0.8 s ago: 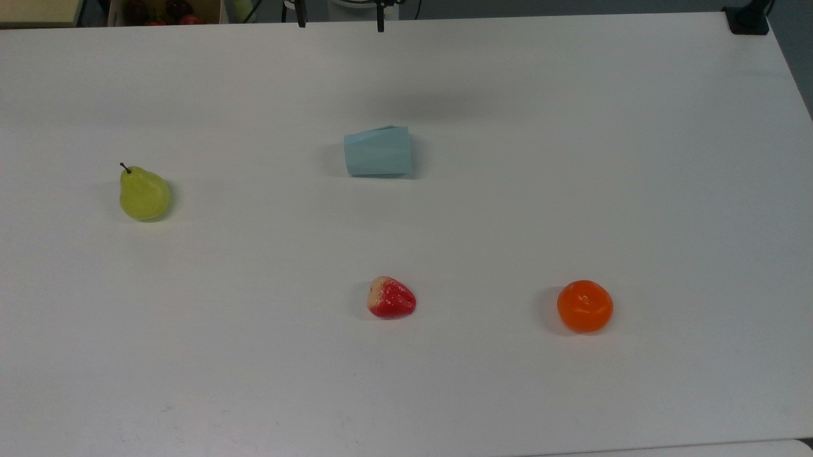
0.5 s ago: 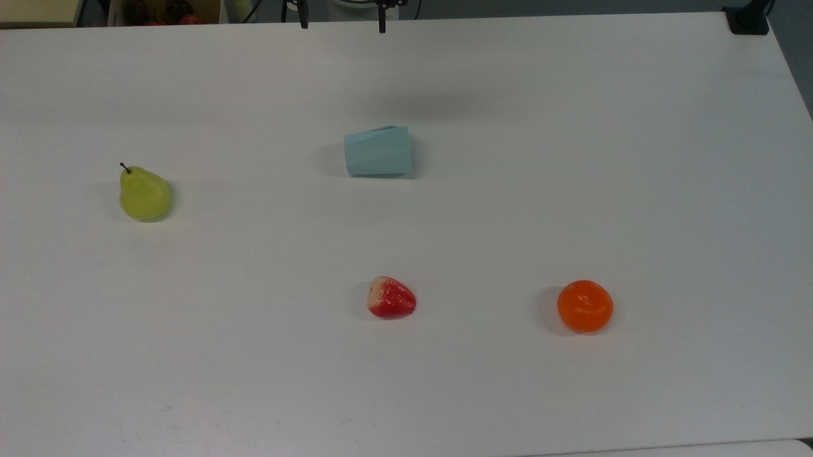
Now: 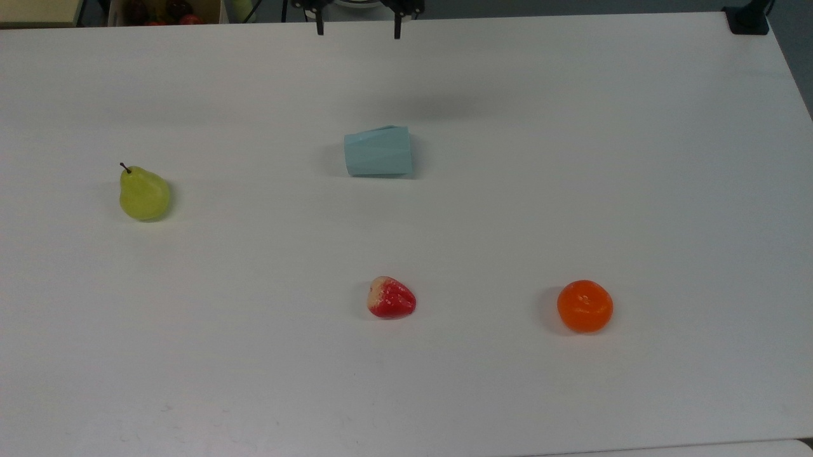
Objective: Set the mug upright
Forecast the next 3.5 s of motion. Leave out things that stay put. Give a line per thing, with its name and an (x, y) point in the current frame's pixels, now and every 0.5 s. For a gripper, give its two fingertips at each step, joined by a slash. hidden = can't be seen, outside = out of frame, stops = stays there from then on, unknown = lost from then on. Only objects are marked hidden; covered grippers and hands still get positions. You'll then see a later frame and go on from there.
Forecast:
light blue faceted mug: (380, 152) (380, 152) (380, 152) (379, 152) (379, 141) (409, 148) (436, 165) (434, 165)
gripper: (322, 31)/(392, 34) (371, 69)/(428, 78) (393, 114)/(434, 128) (373, 137)/(399, 147) (365, 138)/(367, 139) (392, 140)/(394, 140) (414, 169)/(418, 167) (383, 139)/(425, 130)

